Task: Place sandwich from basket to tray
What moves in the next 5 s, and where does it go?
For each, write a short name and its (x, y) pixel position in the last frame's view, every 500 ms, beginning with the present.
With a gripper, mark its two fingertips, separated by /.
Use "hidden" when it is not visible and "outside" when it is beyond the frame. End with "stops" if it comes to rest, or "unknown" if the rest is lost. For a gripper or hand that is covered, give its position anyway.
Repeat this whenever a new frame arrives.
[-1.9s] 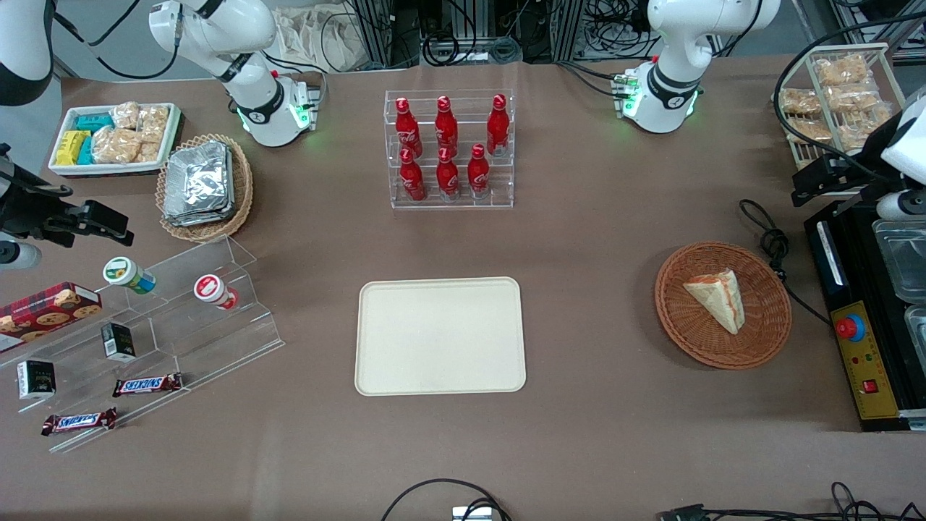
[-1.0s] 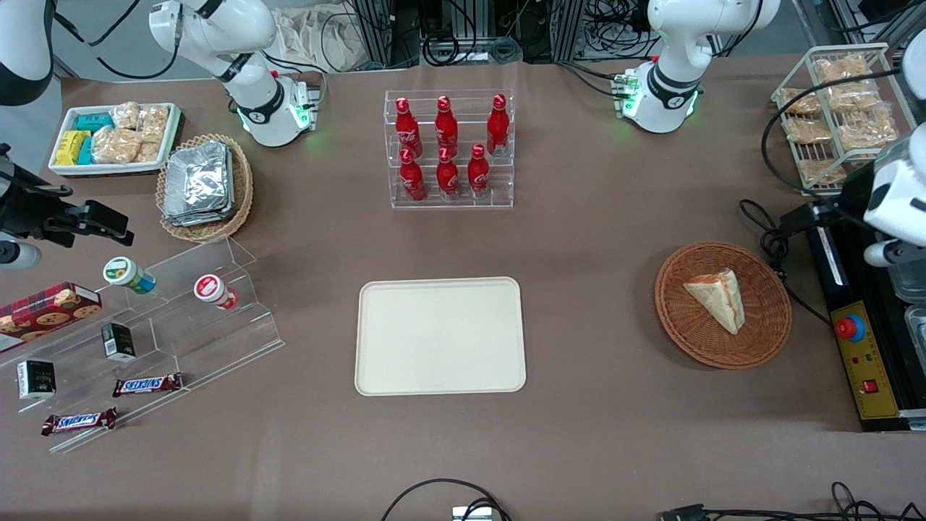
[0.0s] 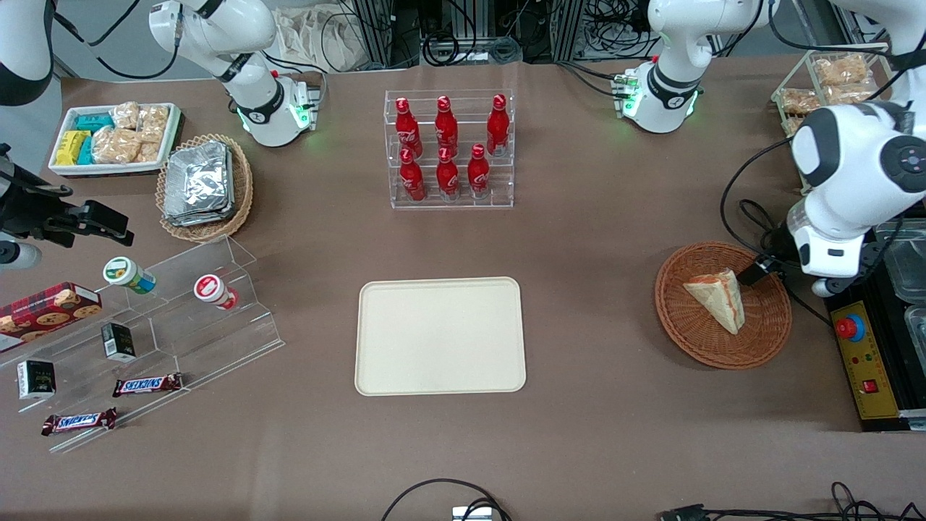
triangular wrapped sandwich: (719, 298) (719, 298) (719, 298) (719, 299) (719, 301) (719, 303) (708, 307) (698, 312) (678, 320) (633, 338) (584, 345)
gripper: (743, 280)/(773, 254) (725, 288)/(751, 262) (718, 293)/(742, 268) (713, 300)/(736, 275) (711, 300)/(728, 282) (715, 297)/(720, 291) (707, 291)/(714, 288) (705, 283)/(715, 282) (681, 293)/(692, 293) (632, 311)/(643, 310) (585, 318)/(596, 318)

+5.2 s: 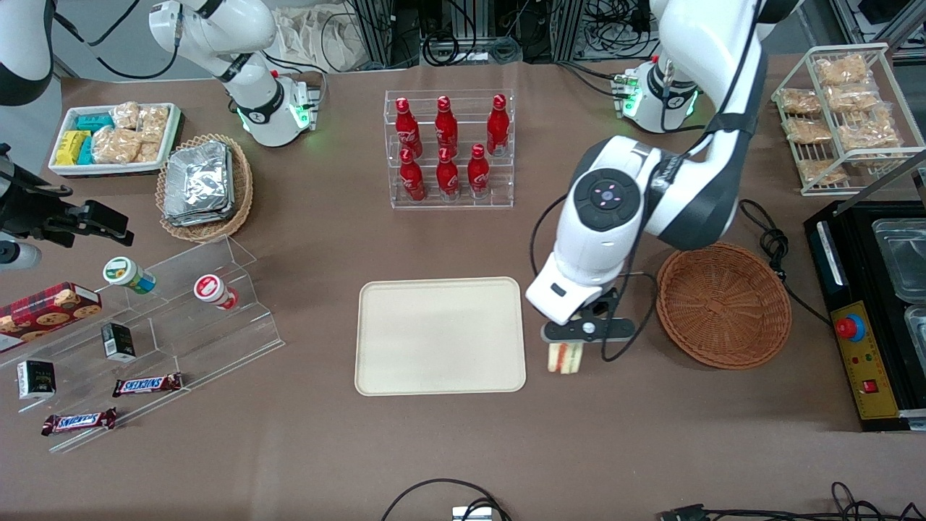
triangular wrapped sandwich: (566, 347) (510, 346) (491, 342) (485, 340) stops
gripper: (566, 319)/(576, 318) (509, 323)/(519, 323) (491, 321)/(500, 321) (482, 327)/(490, 327) (480, 327)/(488, 327) (471, 328)/(496, 327) (464, 338)/(504, 329) (541, 342)/(585, 324) (636, 344)/(686, 321) (726, 334)/(781, 317) (799, 305)/(858, 292)

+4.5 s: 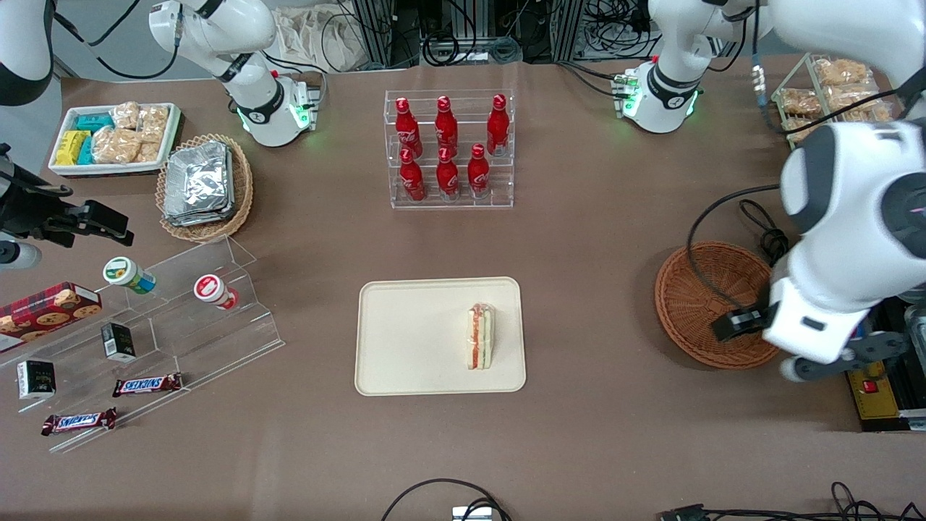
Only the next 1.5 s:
gripper: (724, 335)/(779, 317) (798, 306)/(857, 293) (819, 263)/(878, 256) (792, 224)/(852, 221)

